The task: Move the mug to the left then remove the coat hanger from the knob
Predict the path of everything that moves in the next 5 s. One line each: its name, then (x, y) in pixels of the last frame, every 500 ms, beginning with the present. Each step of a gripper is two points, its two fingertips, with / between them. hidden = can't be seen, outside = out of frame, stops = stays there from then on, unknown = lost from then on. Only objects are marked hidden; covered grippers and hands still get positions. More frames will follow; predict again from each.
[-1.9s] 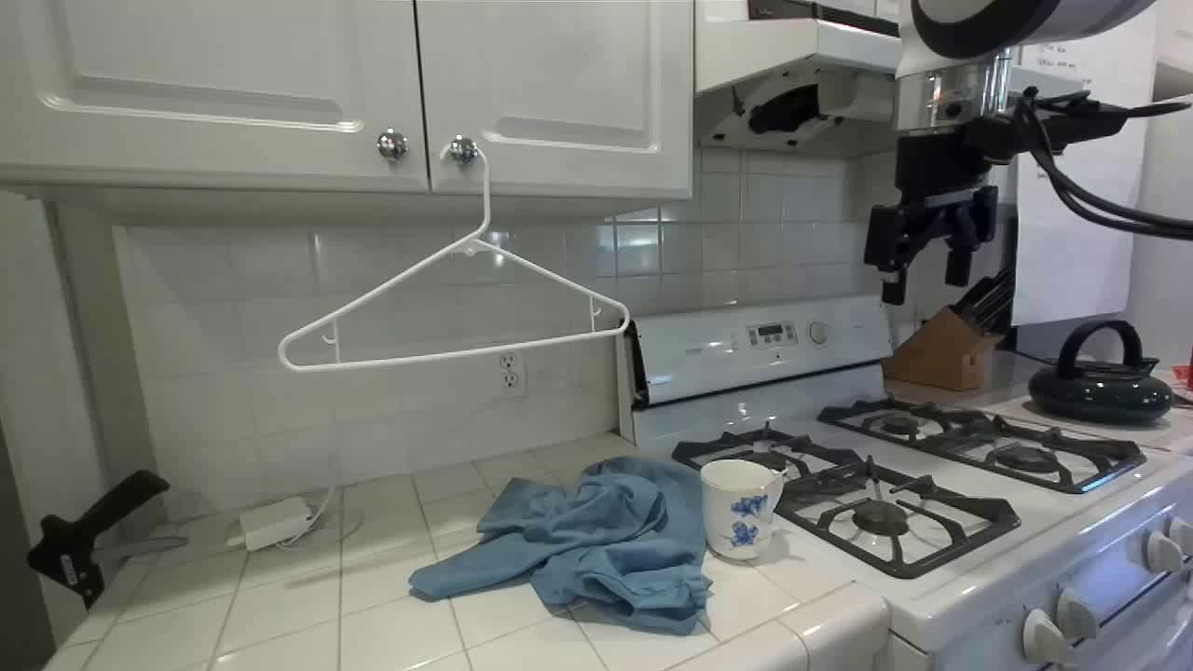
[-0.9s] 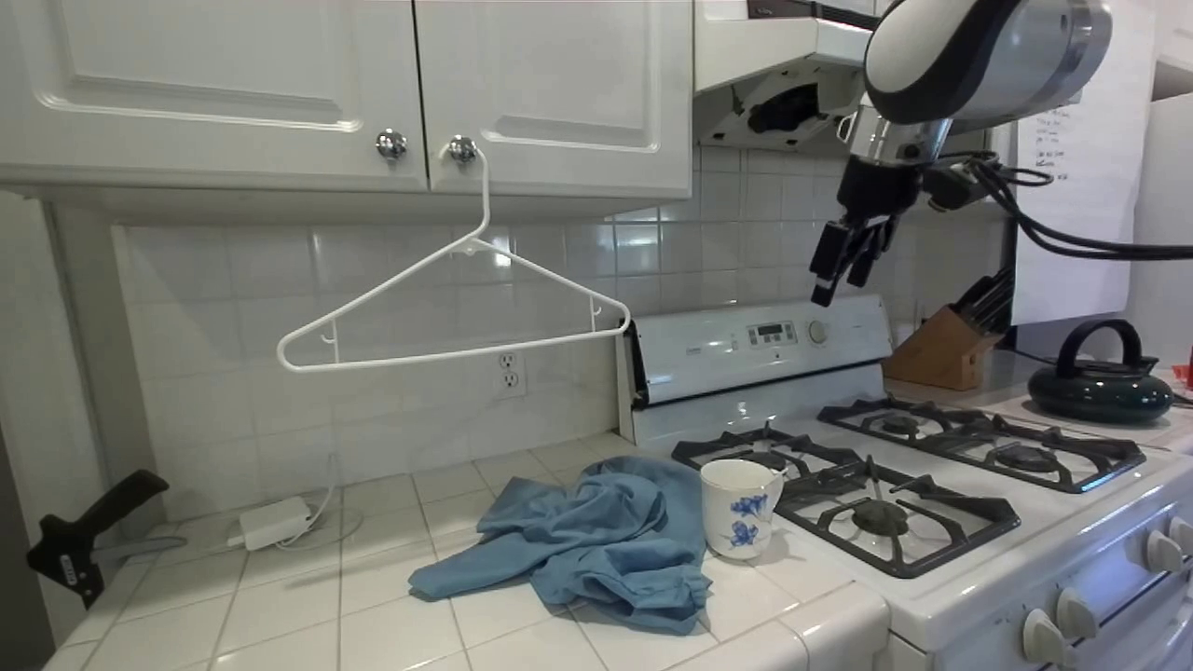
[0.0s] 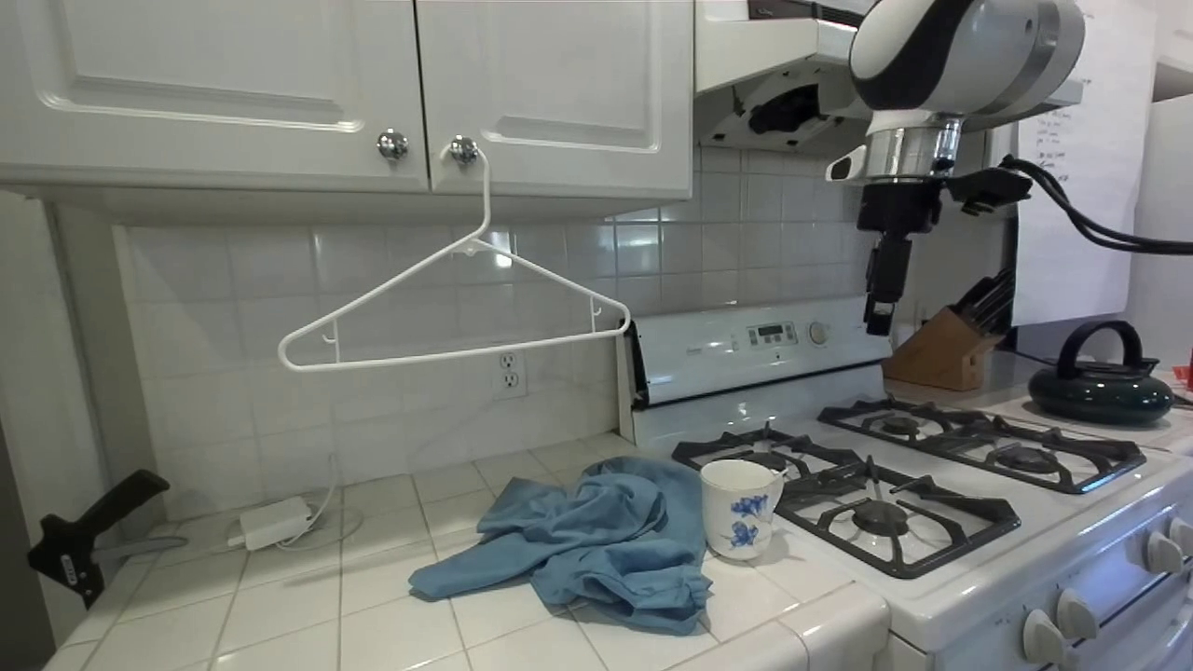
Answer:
gripper: (875, 323)/(878, 335) (859, 322)/(858, 344) (808, 322)/(813, 351) (774, 353)/(794, 381) (771, 382)/(809, 413) (768, 411)/(814, 443) (758, 433)/(809, 467) (760, 438)/(812, 472) (767, 456)/(820, 490) (754, 454)/(807, 488) (743, 464)/(791, 494)

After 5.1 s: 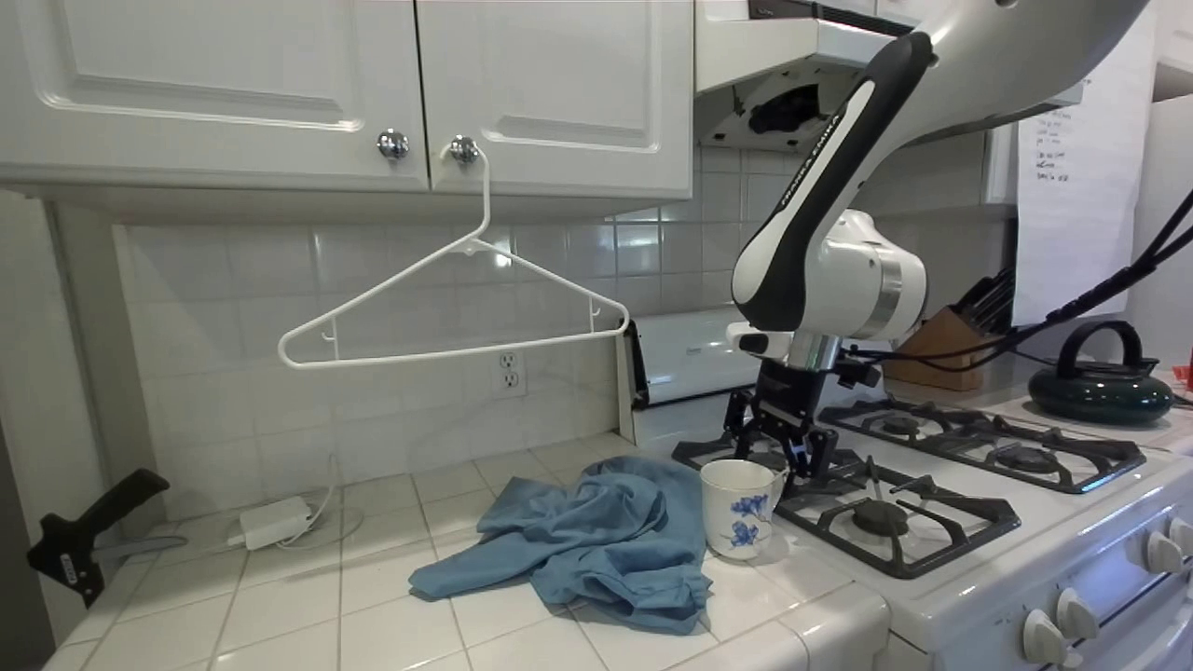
white mug with blue flowers: (740, 509) (739, 509) (730, 499) (708, 474) (686, 449) (645, 439) (581, 444) (517, 449) (491, 455) (485, 461) (478, 467)
gripper: (741, 467)/(788, 496) (752, 481)/(770, 492) (756, 485)/(766, 491) (746, 477)/(754, 483) (726, 443)/(735, 448) (675, 413)/(683, 417) (615, 418)/(622, 423) (552, 425)/(557, 430) (535, 433)/(540, 438) (535, 435)/(540, 440) (520, 447)/(525, 453)

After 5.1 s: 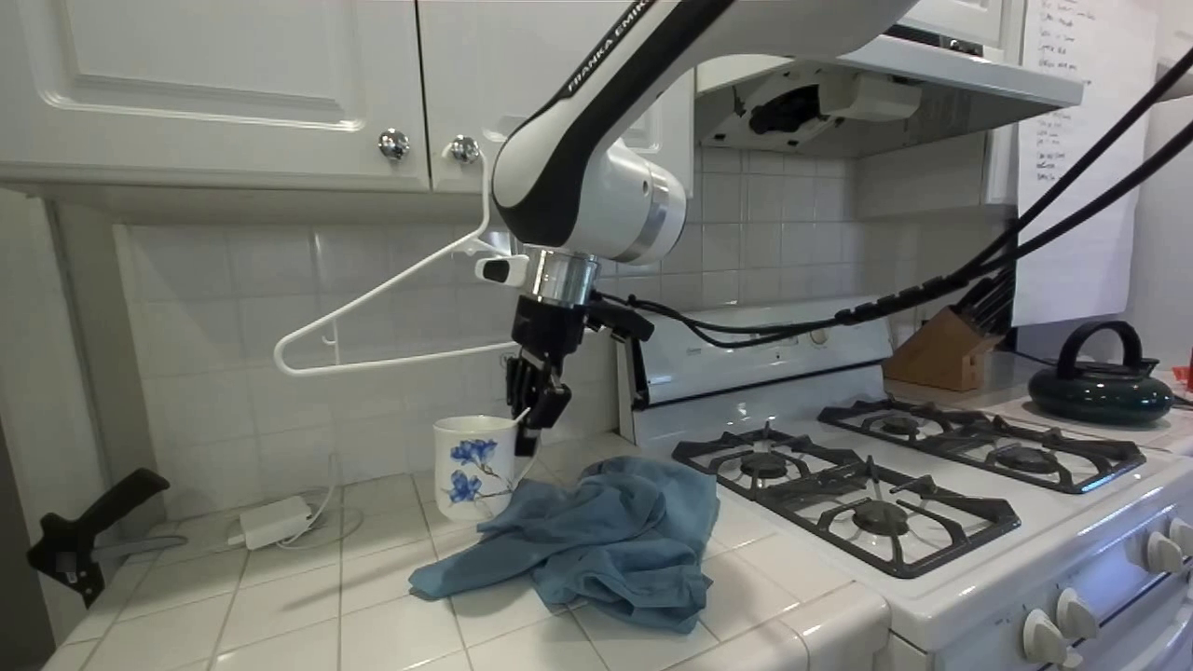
white mug with blue flowers: (477, 468) (452, 484) (427, 496) (403, 486) (370, 483) (358, 504) (368, 522) (386, 536) (398, 561) (399, 574) (400, 581)
gripper: (521, 448)/(525, 453) (498, 451)/(502, 457) (475, 474)/(478, 481) (455, 459)/(459, 467) (417, 454)/(420, 463) (409, 472)/(412, 482) (427, 490)/(429, 499) (440, 505)/(442, 515) (451, 530)/(453, 539) (450, 539)/(454, 548) (452, 545)/(455, 553)

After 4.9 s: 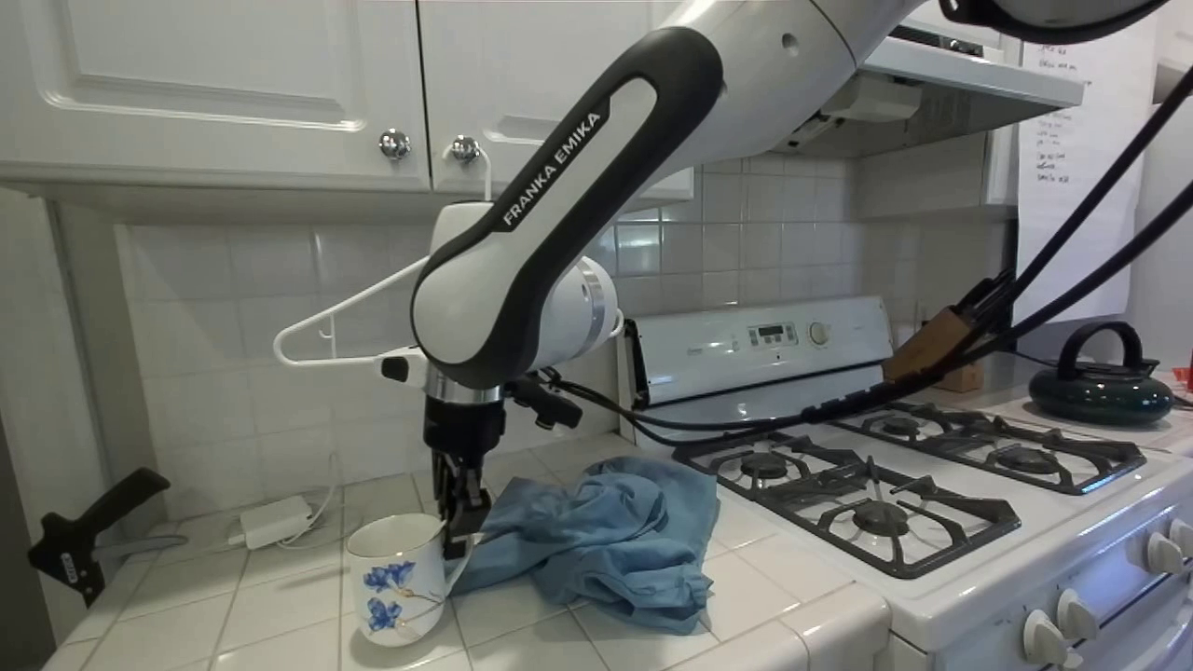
white plastic coat hanger: (453, 295) (455, 295) (451, 295) (453, 295) (454, 285) (454, 275) (455, 265) (465, 263) (490, 262) (506, 265) (504, 266)
gripper: (451, 543)/(455, 552) (450, 548)/(454, 556) (448, 549)/(453, 557) (438, 529)/(455, 556) (414, 498)/(442, 542) (399, 463)/(421, 504) (422, 461)/(442, 502) (426, 453)/(444, 493) (424, 462)/(436, 506) (423, 473)/(431, 518) (422, 467)/(429, 513)

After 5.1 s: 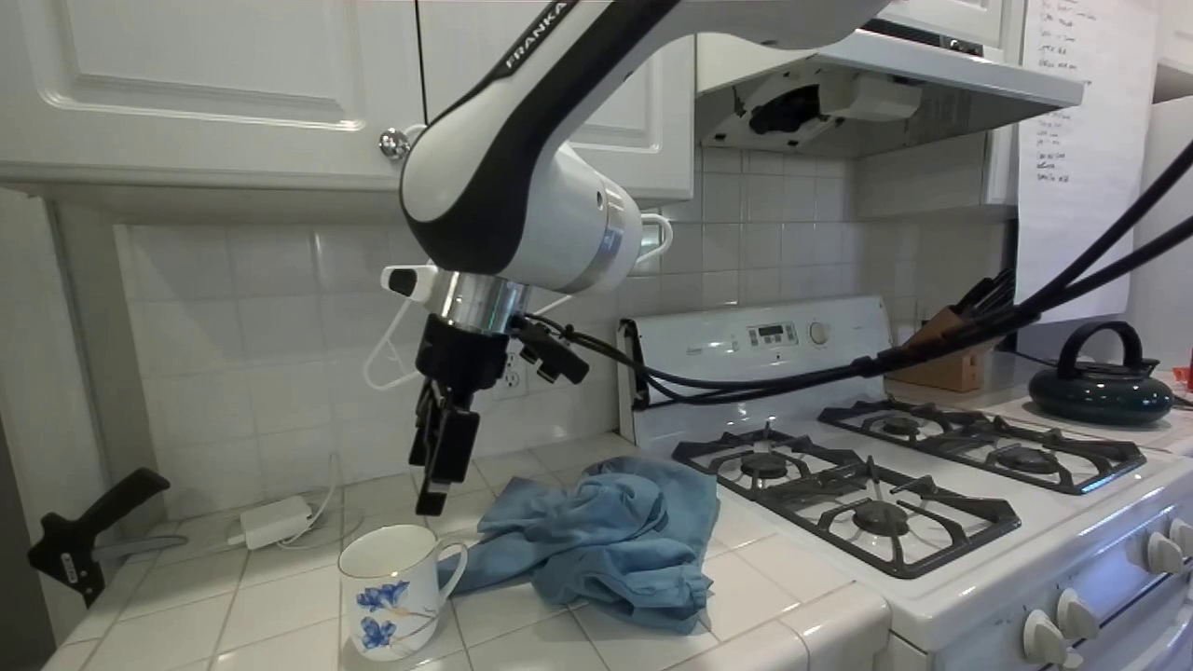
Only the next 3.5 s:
white plastic coat hanger: (503, 267) (491, 267) (499, 259) (388, 376) (232, 538) (149, 624) stops
gripper: (421, 464)/(429, 510) (425, 458)/(436, 503) (430, 456)/(448, 500) (425, 442)/(447, 484) (421, 434)/(447, 474) (407, 404)/(418, 441) (408, 407)/(394, 429) (519, 460)/(488, 468)

